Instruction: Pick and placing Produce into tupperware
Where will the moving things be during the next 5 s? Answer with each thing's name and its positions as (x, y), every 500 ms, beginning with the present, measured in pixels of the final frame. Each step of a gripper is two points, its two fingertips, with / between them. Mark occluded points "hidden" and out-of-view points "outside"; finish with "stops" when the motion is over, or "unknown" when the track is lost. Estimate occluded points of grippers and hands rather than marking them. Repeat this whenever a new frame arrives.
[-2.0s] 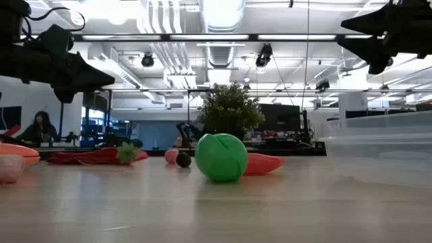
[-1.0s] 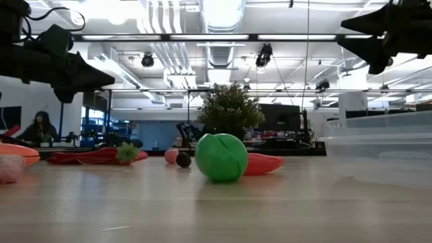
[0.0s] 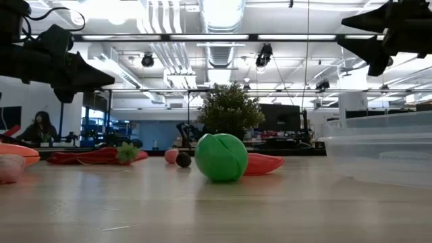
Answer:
robot's left gripper: (112, 87)/(112, 87) (112, 49)/(112, 49) (110, 44)/(110, 44) (114, 26)/(114, 26) (130, 1)/(130, 1) outside (166, 23)/(166, 23) (152, 46)/(152, 46) (138, 64)/(138, 64) (146, 66)/(146, 66) (153, 68)/(153, 68)
robot's right gripper: (340, 25)/(337, 41) (345, 12)/(338, 35) (346, 10)/(339, 33) (345, 15)/(340, 37) outside/(342, 18) outside (321, 33)/(332, 42) (331, 80)/(343, 77) (345, 105)/(361, 101) (330, 127)/(345, 123) (325, 115)/(339, 111)

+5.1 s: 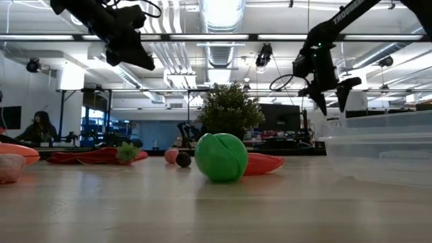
robot's right gripper: (325, 116)/(339, 113) (336, 136)/(348, 129) (323, 140)/(337, 137) (321, 130)/(335, 128) (331, 112)/(345, 114) (340, 121)/(349, 127) (343, 136)/(347, 141) (331, 133)/(339, 138) (316, 128)/(322, 131) (305, 121)/(313, 124) (321, 131)/(329, 131)

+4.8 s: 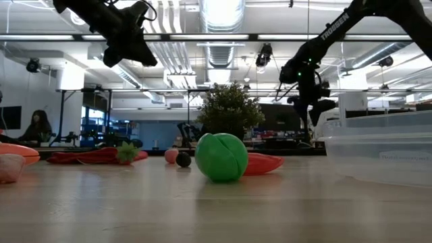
small pink toy fruit: hidden hidden hidden hidden hidden hidden hidden hidden hidden (329, 95) (362, 68)
robot's left gripper: (155, 63)/(155, 63) (155, 64)/(155, 64) (154, 65)/(154, 65) (154, 65)/(154, 65) (154, 65)/(154, 65) (154, 65)/(154, 65) (153, 65)/(153, 65) (151, 69)/(151, 69) (140, 80)/(140, 80) (130, 80)/(130, 80) (126, 82)/(126, 82)
robot's right gripper: (308, 124)/(316, 127) (339, 127)/(348, 125) (336, 142)/(347, 140) (339, 148)/(351, 146) (344, 153)/(355, 150) (346, 154)/(357, 151) (350, 153)/(356, 152) (354, 154)/(358, 153) (335, 135)/(340, 134) (322, 92)/(329, 91) (371, 58)/(382, 58)

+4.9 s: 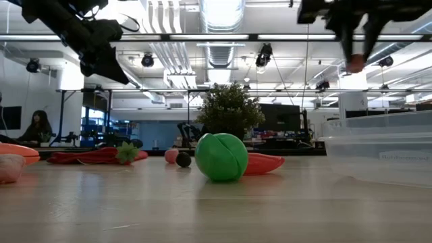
small pink toy fruit: (355, 64) (391, 83) (415, 107) (393, 143) (392, 156) stops
robot's left gripper: (126, 82)/(126, 82) (129, 81)/(129, 81) (131, 78)/(131, 78) (133, 80)/(133, 80) (136, 80)/(136, 80) (140, 82)/(140, 82) (138, 60)/(138, 60) (132, 46)/(132, 46) (136, 54)/(136, 54) (140, 52)/(140, 52) (141, 50)/(141, 50)
robot's right gripper: (354, 63)/(364, 63) (420, 74)/outside (418, 107)/outside (382, 143)/(394, 142) (372, 144)/(396, 141) (307, 93)/(323, 95) (267, 103)/(275, 107) (266, 141)/(272, 141) (254, 156)/(260, 156) (267, 164)/(272, 163) (269, 161)/(272, 161)

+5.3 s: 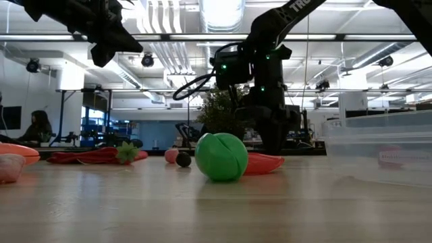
yellow toy banana: hidden (275, 136) (355, 79) hidden hidden hidden hidden hidden hidden hidden hidden
robot's left gripper: (141, 50)/(141, 50) (142, 48)/(142, 48) (144, 53)/(144, 53) (145, 58)/(145, 58) (143, 52)/(143, 52) stops
robot's right gripper: (273, 161)/(274, 161) (279, 135)/(279, 135) (360, 81)/(360, 81) outside outside outside (371, 107)/(383, 108) (251, 110)/(260, 114) (242, 139)/(243, 137) (242, 138)/(241, 137) (244, 148)/(243, 147)

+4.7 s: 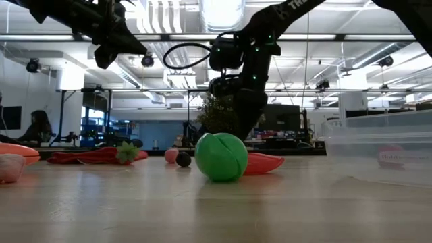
red toy strawberry: hidden hidden hidden hidden (267, 112) (331, 102) (386, 110) (407, 133) (429, 156) stops
robot's left gripper: (145, 51)/(145, 51) (145, 52)/(145, 52) (145, 54)/(145, 54) (145, 55)/(145, 55) (145, 55)/(145, 55) (146, 53)/(146, 53) (146, 53)/(146, 53) (146, 53)/(146, 53) (146, 53)/(146, 53) (146, 53)/(146, 53) (116, 47)/(116, 47)
robot's right gripper: (240, 142)/(239, 141) (240, 150)/(240, 149) (240, 160)/(240, 159) (238, 157)/(238, 156) (258, 141)/(259, 141) (327, 96)/(336, 100) (412, 115)/(429, 117) (429, 132)/outside (406, 116)/outside (248, 102)/(262, 110) (194, 118)/(206, 124)

